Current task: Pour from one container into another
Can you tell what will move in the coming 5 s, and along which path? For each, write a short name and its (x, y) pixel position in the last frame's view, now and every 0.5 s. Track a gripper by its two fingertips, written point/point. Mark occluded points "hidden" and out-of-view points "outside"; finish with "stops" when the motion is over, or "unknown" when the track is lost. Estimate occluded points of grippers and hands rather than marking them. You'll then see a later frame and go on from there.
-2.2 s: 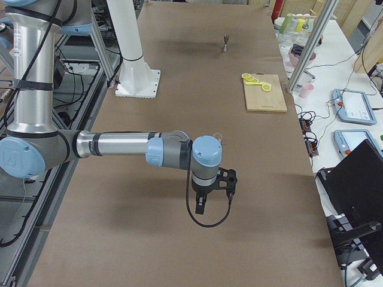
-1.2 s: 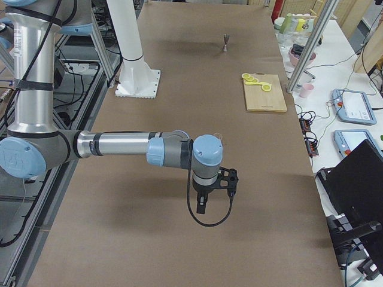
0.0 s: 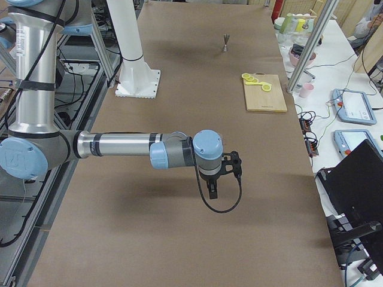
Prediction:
robot's left gripper: outside outside outside outside outside/(216, 1) (212, 10)/(217, 11) (213, 16)/(217, 19) (214, 23)/(217, 27) (220, 25)/(222, 31) (222, 28)/(225, 35) (219, 33)/(223, 38)
robot's right gripper: (210, 173)/(213, 194) (209, 164)/(212, 185) (198, 156)/(200, 176) (188, 156)/(191, 175) (191, 151)/(198, 168) (193, 149)/(203, 163) (195, 148)/(207, 161) (191, 148)/(203, 160) (193, 149)/(206, 158) (200, 145)/(214, 152) (203, 142)/(216, 152)

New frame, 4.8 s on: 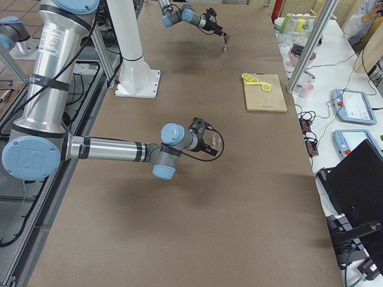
robot's left gripper: (220, 31)/(224, 36) (216, 35)/(220, 41) (216, 39)/(221, 45) (218, 38)/(223, 44) (219, 39)/(223, 45) (219, 41)/(224, 46) (220, 40)/(224, 46) (220, 40)/(224, 46) (221, 41)/(225, 46) stops
robot's right gripper: (202, 142)/(216, 152) (206, 142)/(217, 154) (202, 141)/(214, 152) (197, 142)/(211, 150) (202, 143)/(218, 149) (205, 144)/(221, 149) (210, 142)/(226, 147) stops

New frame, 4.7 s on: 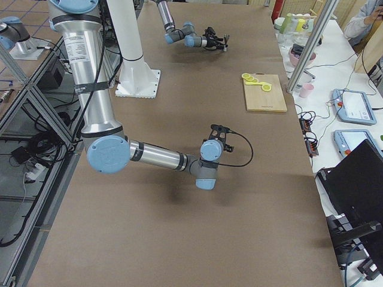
robot's right gripper: (212, 142)/(228, 146) (209, 141)/(224, 145) (209, 140)/(225, 144) (210, 140)/(226, 144) (210, 139)/(226, 143) (211, 138)/(227, 142) (212, 138)/(227, 142) (215, 138)/(225, 140) (215, 138)/(225, 140) (216, 136)/(224, 138) (223, 122)/(232, 124)

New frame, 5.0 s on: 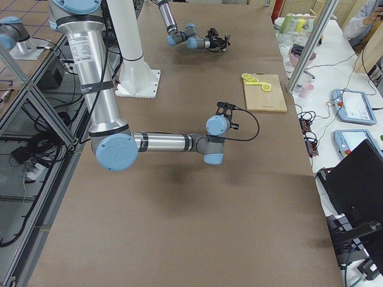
robot's left gripper: (228, 42)/(229, 44) (229, 41)/(230, 43) (231, 39)/(232, 41) (232, 37)/(233, 39) (231, 41)/(232, 42) (233, 42)/(233, 44) (235, 45)/(236, 47) (229, 57)/(229, 59) (222, 64)/(221, 66) (217, 68)/(215, 69) (214, 70)/(212, 71)
robot's right gripper: (223, 123)/(232, 125) (230, 101)/(239, 103) (234, 98)/(244, 100) (235, 97)/(245, 99) (235, 93)/(244, 96) (229, 90)/(238, 92) (226, 89)/(235, 91) (224, 87)/(234, 88) (227, 81)/(236, 82) (222, 72)/(231, 72) (218, 71)/(226, 70)

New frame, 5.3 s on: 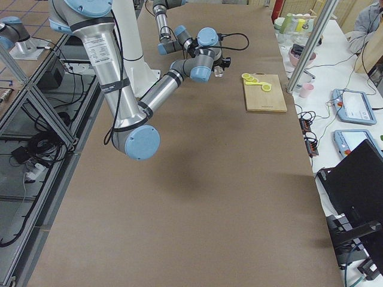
small clear glass cup: (218, 71) (215, 71) (212, 70) (210, 69) (209, 70) (209, 70) (208, 71) (206, 72) stops
robot's left gripper: (212, 72)/(209, 73) (209, 72)/(207, 73) (209, 77)/(207, 78) (209, 81)/(206, 82) (206, 82)/(204, 83) stops
robot's right gripper: (215, 70)/(224, 69) (211, 71)/(220, 69) (208, 70)/(217, 68) (206, 70)/(214, 68) (205, 72)/(213, 70) (205, 73)/(213, 71) (203, 74)/(211, 71) (202, 75)/(210, 72) stops

